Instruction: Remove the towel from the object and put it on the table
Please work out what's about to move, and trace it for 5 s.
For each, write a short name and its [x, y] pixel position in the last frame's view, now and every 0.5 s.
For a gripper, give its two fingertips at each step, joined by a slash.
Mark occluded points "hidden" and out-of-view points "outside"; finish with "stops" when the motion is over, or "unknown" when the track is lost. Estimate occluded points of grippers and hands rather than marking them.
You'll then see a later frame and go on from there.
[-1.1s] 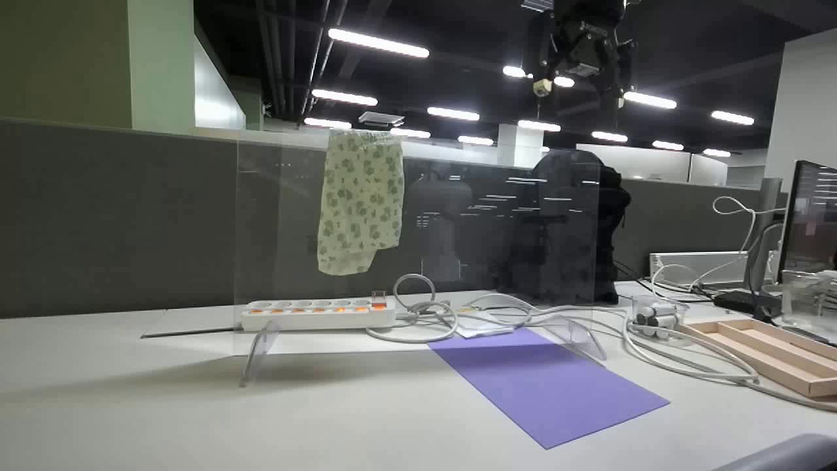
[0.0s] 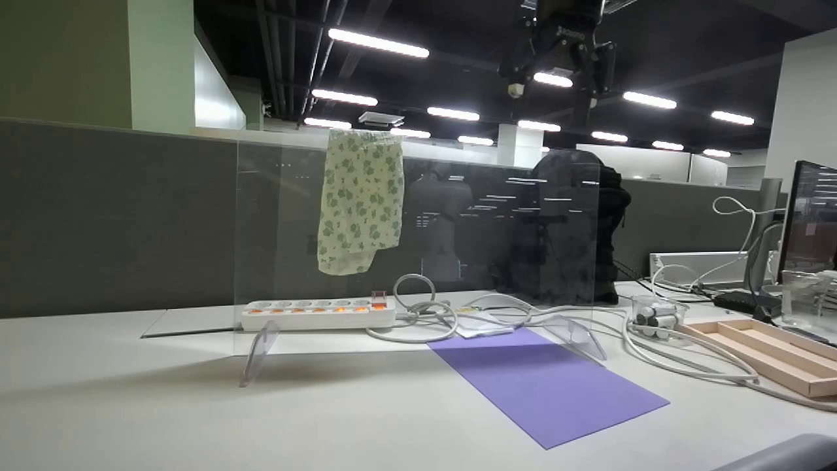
green patterned towel: [360, 200] [360, 200] [360, 200] [360, 200] [360, 200] [359, 200] [350, 202] [351, 210] [403, 233] [448, 286] [448, 381]
gripper: [573, 127]/[520, 119] [522, 132]/[470, 129] [485, 130]/[435, 129] [480, 129]/[430, 127] [452, 140]/[407, 133] [416, 171]/[375, 163] [382, 179]/[364, 175] [358, 187]/[357, 187] [403, 214]/[401, 214] [442, 242]/[440, 242] [470, 256]/[452, 255]

